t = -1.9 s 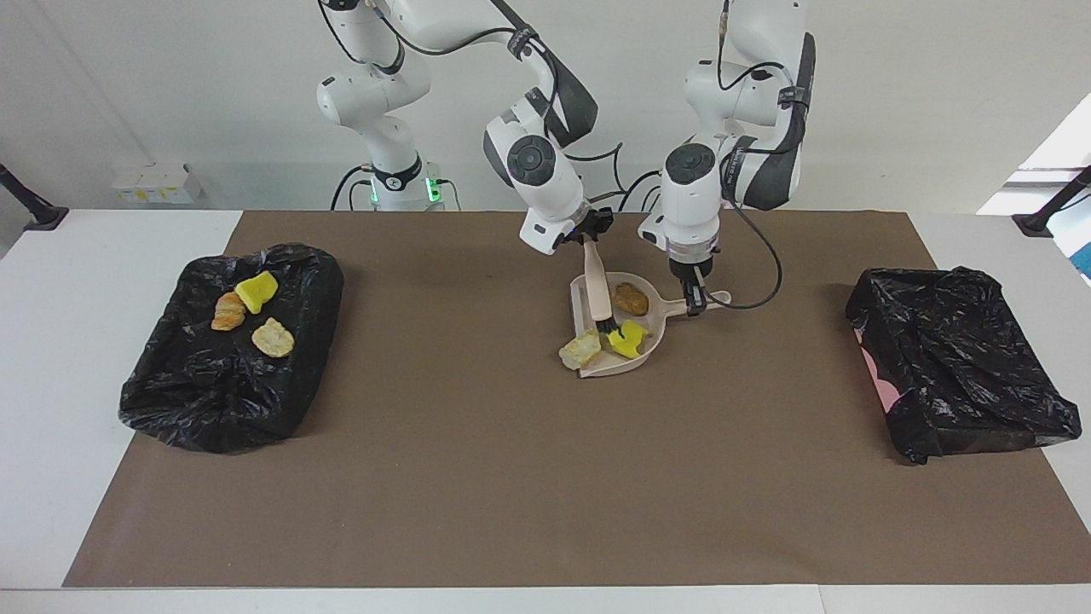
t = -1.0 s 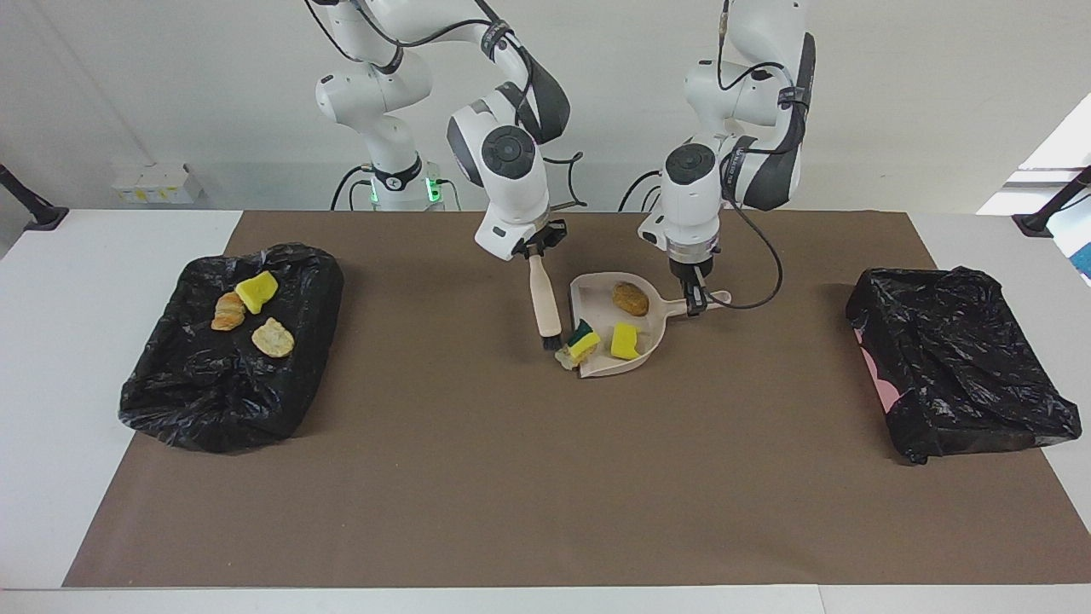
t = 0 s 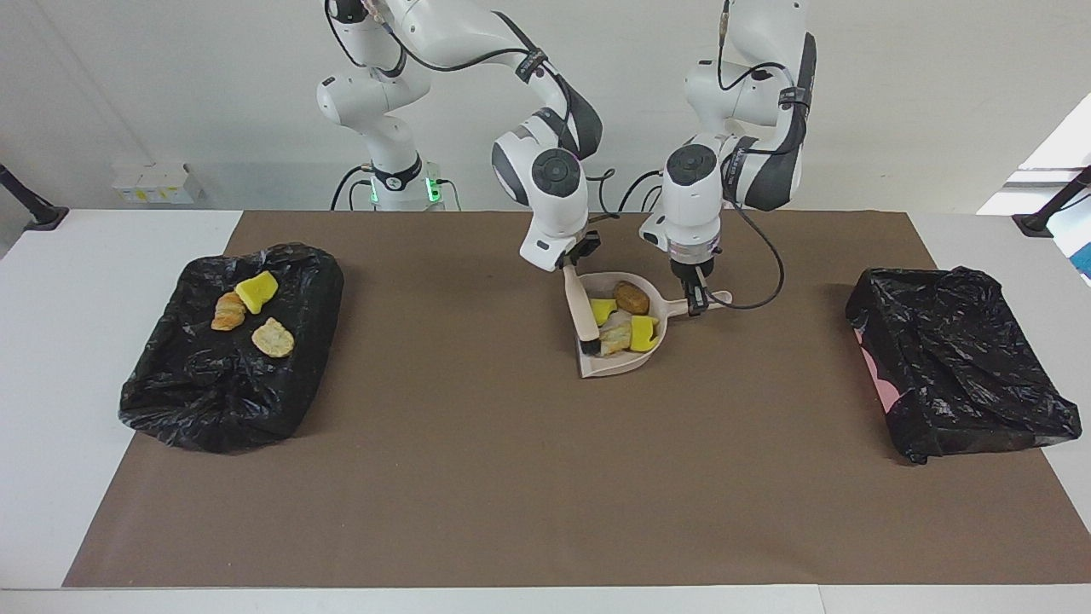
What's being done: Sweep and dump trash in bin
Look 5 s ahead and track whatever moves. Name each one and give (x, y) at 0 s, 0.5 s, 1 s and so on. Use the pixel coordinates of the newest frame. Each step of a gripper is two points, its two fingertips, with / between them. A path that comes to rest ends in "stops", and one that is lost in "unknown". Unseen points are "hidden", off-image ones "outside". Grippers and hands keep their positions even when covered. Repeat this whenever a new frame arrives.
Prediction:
beige dustpan: (626, 321) (627, 321) (630, 323) (631, 327) (631, 334) (634, 332) (673, 335) (755, 325) (850, 309) (951, 295) (1013, 311)
beige hand brush with black bristles: (580, 305) (581, 297) (562, 299) (571, 291) (596, 269) (593, 232) (579, 227) (588, 233) (593, 253) (600, 267) (598, 274)
brown bread roll: (631, 298) (634, 297) (636, 299) (638, 305) (642, 313) (645, 312) (687, 316) (768, 304) (859, 283) (953, 268) (1011, 279)
pale pastry piece: (614, 336) (624, 331) (627, 334) (627, 341) (625, 354) (621, 351) (660, 354) (743, 344) (852, 326) (966, 311) (1018, 328)
yellow sponge block: (643, 333) (649, 326) (653, 327) (653, 334) (653, 348) (653, 347) (694, 351) (781, 340) (890, 319) (998, 297) (1059, 313)
yellow and green sponge wedge: (602, 310) (605, 304) (591, 312) (597, 316) (614, 316) (611, 318) (649, 321) (727, 310) (823, 293) (918, 280) (972, 294)
robot's left gripper: (691, 304)/(694, 315) (692, 304)/(696, 315) (696, 302)/(702, 319) (697, 301)/(707, 320) (698, 307)/(704, 318) (699, 308)/(704, 319) (748, 315)/(753, 328) (836, 298)/(844, 310) (932, 266)/(946, 277) (1021, 239)/(1040, 248) outside
robot's right gripper: (561, 266)/(572, 263) (564, 257)/(575, 254) (543, 260)/(555, 258) (560, 254)/(572, 252) (585, 229)/(596, 227) (579, 187)/(591, 184) (563, 189)/(574, 188) (580, 196)/(591, 196) (584, 218)/(594, 218) (591, 235)/(601, 234) (589, 242)/(600, 242)

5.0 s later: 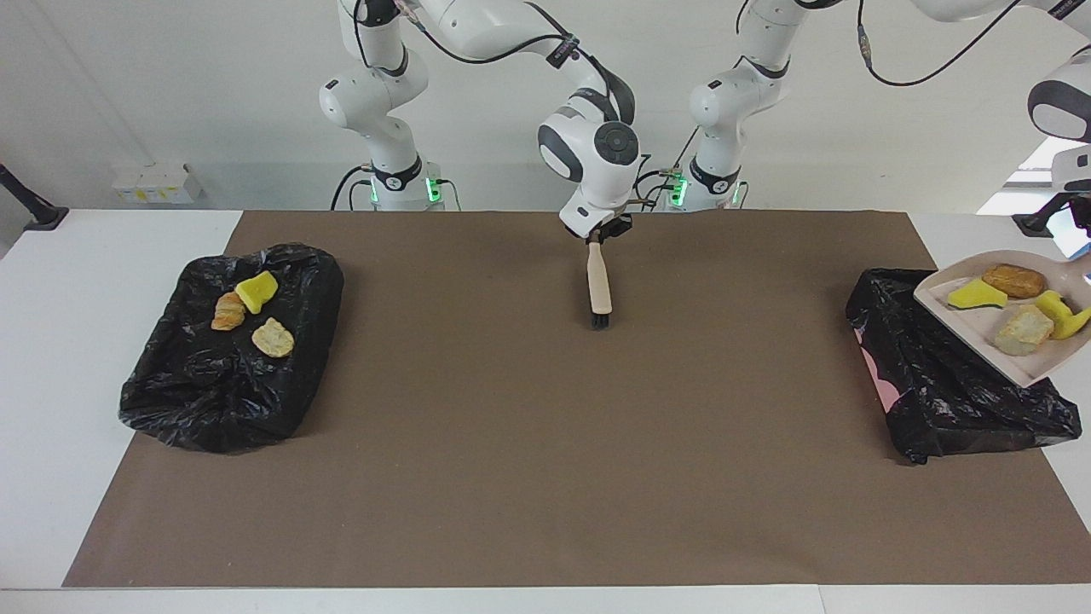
beige dustpan: (1016, 312) (1025, 302) (1034, 292) (1046, 272) (1036, 259) (973, 281) (899, 329) (814, 375) (718, 422) (679, 436) (646, 432)
brown bread roll: (1014, 280) (969, 285) (934, 283) (939, 287) (939, 287) hidden hidden (939, 287) stops
pale pastry piece: (1021, 329) (1029, 321) (1002, 319) (955, 324) (955, 324) hidden hidden (955, 324) stops
yellow sponge block: (1062, 314) (1067, 309) (1051, 309) (1033, 333) (992, 331) stops
yellow and green sponge wedge: (975, 295) (949, 304) (932, 305) (932, 307) (932, 307) (932, 307) hidden (932, 307) stops
robot's left gripper: outside outside outside outside outside (1055, 218)/(1072, 230) (950, 261)/(969, 271) (850, 296)/(869, 303) (721, 339)/(739, 342) (661, 354)/(678, 354) (628, 352)/(645, 352)
robot's right gripper: (589, 242)/(600, 242) (583, 239)/(611, 239) (565, 236)/(609, 233) (497, 244)/(546, 236) (418, 265)/(473, 255) (342, 272)/(402, 269) (273, 270)/(334, 272) (265, 252)/(327, 254) (270, 244)/(330, 244) stops

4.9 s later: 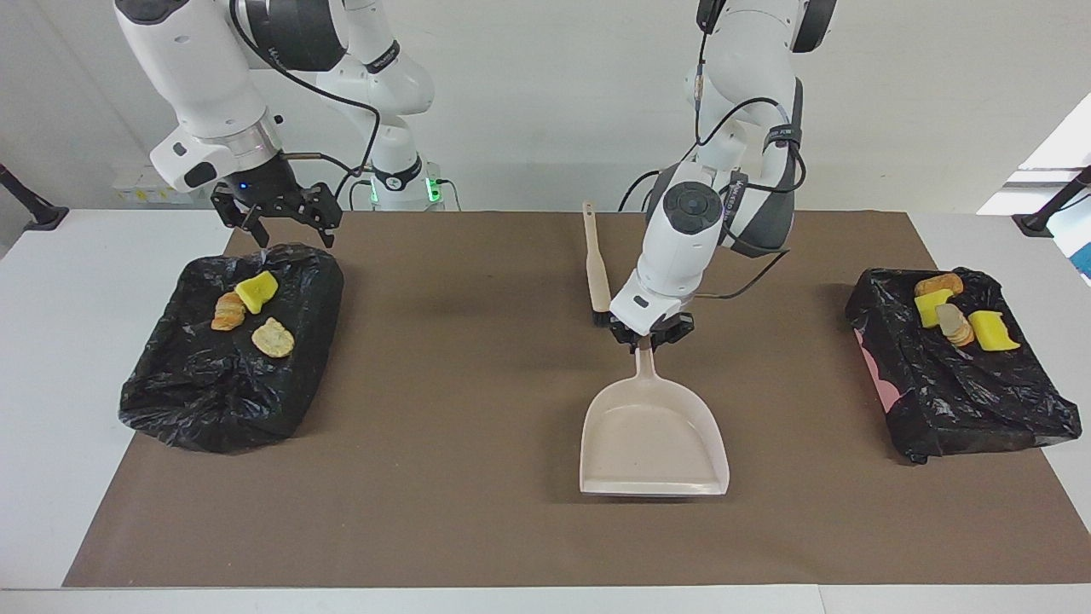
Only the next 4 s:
beige dustpan: (653, 432) (625, 435) stops
robot's left gripper: (634, 351)/(651, 351) (609, 358)/(626, 358) (606, 356)/(631, 356) (619, 349)/(668, 348) (717, 319)/(772, 321) (808, 275)/(869, 277) (869, 208)/(936, 211) (886, 207)/(954, 211) (891, 199)/(956, 202)

